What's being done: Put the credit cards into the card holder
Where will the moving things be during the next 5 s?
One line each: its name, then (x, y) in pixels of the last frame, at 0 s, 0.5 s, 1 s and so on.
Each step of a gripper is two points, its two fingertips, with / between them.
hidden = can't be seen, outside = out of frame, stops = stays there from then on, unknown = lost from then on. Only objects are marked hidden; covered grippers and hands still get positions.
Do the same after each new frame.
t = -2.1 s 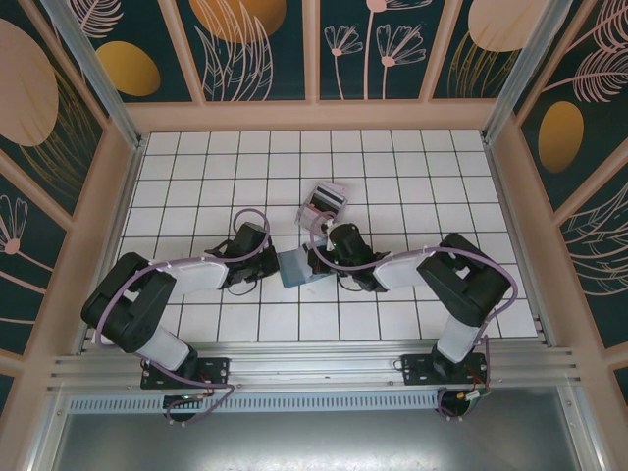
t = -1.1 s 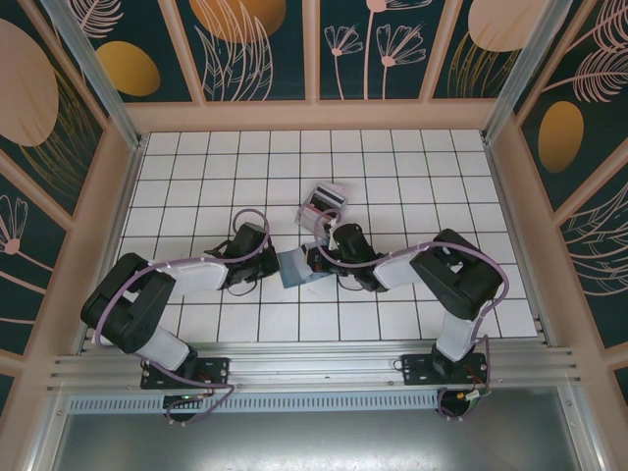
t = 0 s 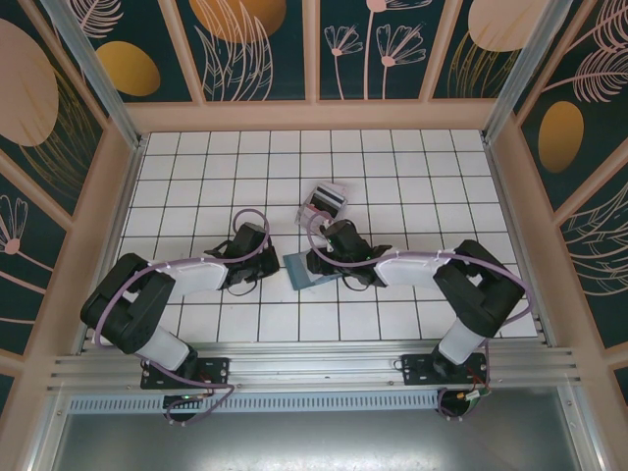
blue card holder: (314, 267) (315, 266) (315, 266) (312, 268) (306, 269) (306, 268) (307, 270) (305, 269) stops
white card with black stripe: (311, 267) (311, 267) (309, 267) (301, 269) (292, 270) (292, 271) (295, 277) (305, 277) (315, 272) stops
robot's left gripper: (275, 265)/(275, 264) (278, 260)/(279, 259) (282, 258)/(285, 256) (277, 267)/(279, 266) (275, 271)/(276, 270) (258, 244)/(263, 242) (277, 245)/(281, 244) (284, 289)/(287, 288) (298, 288)/(302, 287) (293, 277)/(299, 275) (279, 223)/(285, 221)
robot's right gripper: (311, 260)/(323, 258) (313, 263)/(324, 261) (312, 263)/(321, 262) (302, 268)/(312, 267) (295, 270)/(304, 269) (302, 257)/(312, 256) (337, 283)/(343, 283) (312, 258)/(317, 258) (317, 252)/(324, 251) (322, 249)/(332, 247) (322, 243)/(331, 241)

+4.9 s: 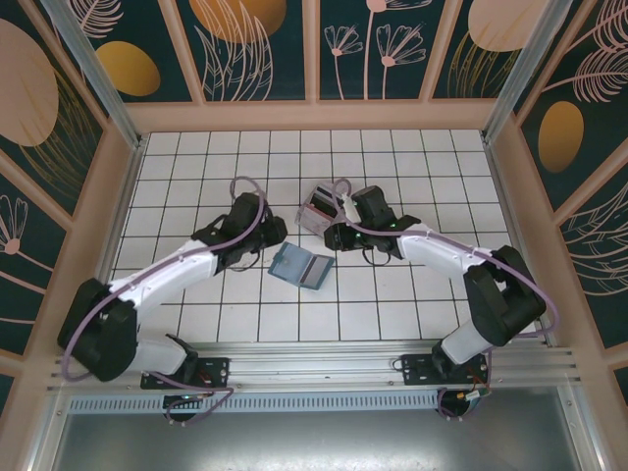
white card with black stripe: (315, 272) hidden (317, 255) stops
robot's left gripper: (274, 230)/(282, 228) (284, 220)/(290, 219) (285, 240)/(290, 239) (280, 241)/(286, 239) (286, 204)/(300, 200) (294, 209)/(309, 206) stops
robot's right gripper: (326, 240)/(336, 238) (296, 296)/(304, 294) (305, 285)/(314, 284) (312, 271)/(321, 270) (341, 195)/(362, 195) (336, 191)/(351, 191) (336, 186)/(345, 186) (339, 188)/(343, 188) (339, 189)/(344, 188) (340, 189)/(341, 189) (342, 180)/(343, 180)

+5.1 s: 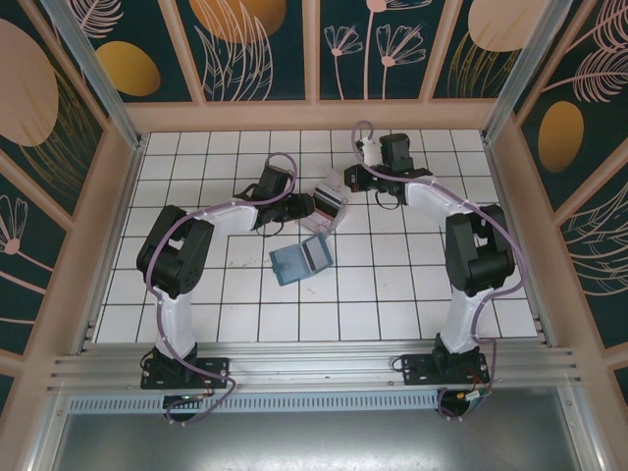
pale pink floral card: (337, 184) (337, 178) (338, 172) (331, 172) (331, 182) (333, 195) (332, 201) (317, 246) (313, 256) stops
robot's left gripper: (297, 211)/(310, 207) (299, 203)/(313, 197) (319, 175)/(323, 168) (321, 173)/(324, 168) (324, 178)/(325, 178) (329, 188)/(330, 188) (327, 190)/(330, 188) (286, 231)/(294, 227) (271, 260)/(278, 257) stops
robot's right gripper: (344, 177)/(344, 177) (351, 171)/(352, 171) (356, 168)/(356, 168) (345, 170)/(345, 171) (343, 174)/(348, 176) (344, 186)/(348, 187) (339, 191)/(339, 191) (318, 248)/(318, 248) (318, 253)/(318, 253) (315, 250)/(315, 250) (315, 247)/(316, 247)

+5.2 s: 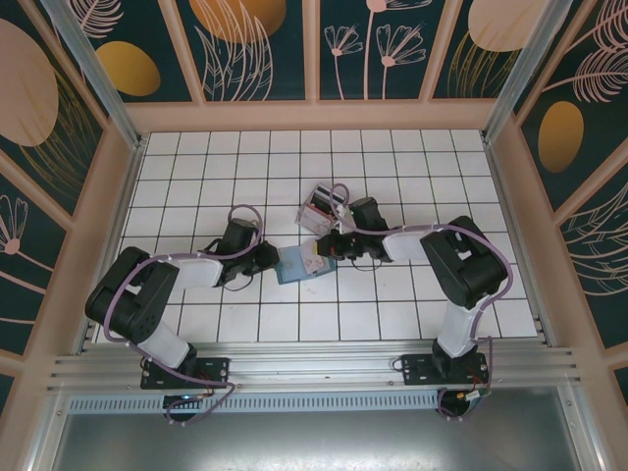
pale pink floral card: (311, 256) (308, 259) (308, 261) (300, 263) (300, 263) (298, 263) stops
robot's right gripper: (315, 251)/(315, 252) (312, 253)/(312, 253) (312, 257)/(312, 257) (302, 259)/(307, 260) (312, 254)/(316, 254) (306, 259)/(308, 259) (304, 257)/(309, 257) (287, 267)/(308, 260) (283, 273)/(308, 260) (287, 271)/(307, 259) (291, 268)/(307, 259)

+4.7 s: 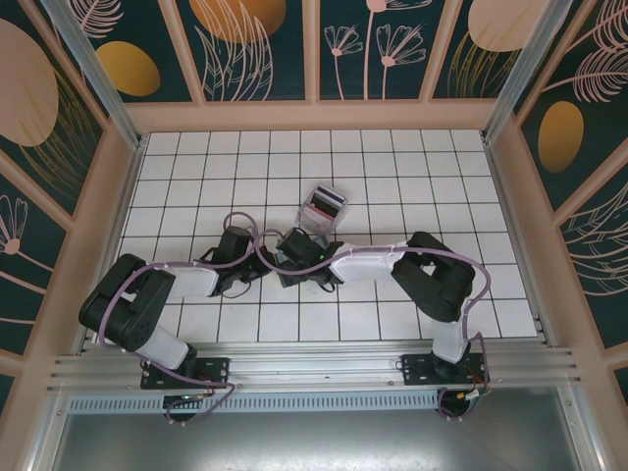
pale pink floral card: (295, 266) (295, 266) (295, 266) (295, 266) (294, 262) (298, 259) (305, 258) (313, 257) (317, 259) stops
robot's left gripper: (273, 262)/(274, 262) (273, 262)/(274, 262) (273, 262)/(274, 262) (274, 262)/(275, 262) (277, 263)/(277, 263) (284, 258)/(284, 257) (266, 251)/(270, 249) (272, 252)/(276, 250) (272, 252)/(276, 249) (290, 214)/(297, 211) (296, 216)/(304, 212)
robot's right gripper: (288, 270)/(306, 259) (294, 266)/(308, 259) (284, 272)/(307, 259) (316, 253)/(337, 249) (321, 260)/(325, 260) (314, 260)/(318, 259) (316, 260)/(321, 259) (319, 260)/(327, 259) (339, 220)/(360, 219) (332, 197)/(355, 195) (329, 196)/(350, 194)

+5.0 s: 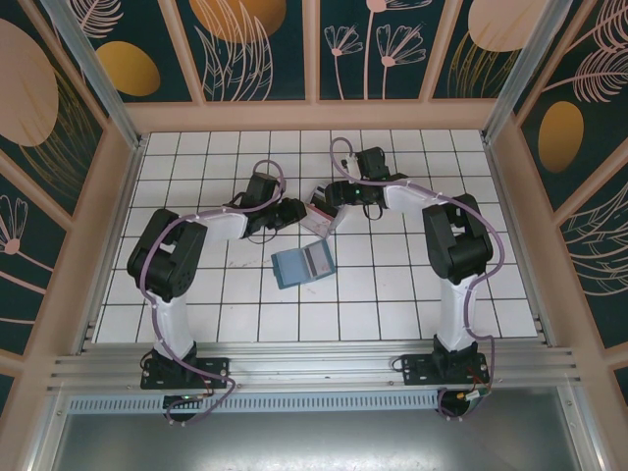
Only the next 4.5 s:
robot's right gripper: (329, 196)/(350, 194) (331, 195)/(350, 193) (332, 194)/(349, 192) (335, 190)/(348, 189) (338, 187)/(345, 186) (339, 186)/(340, 185) (339, 188)/(347, 186) (337, 191)/(349, 188) stops

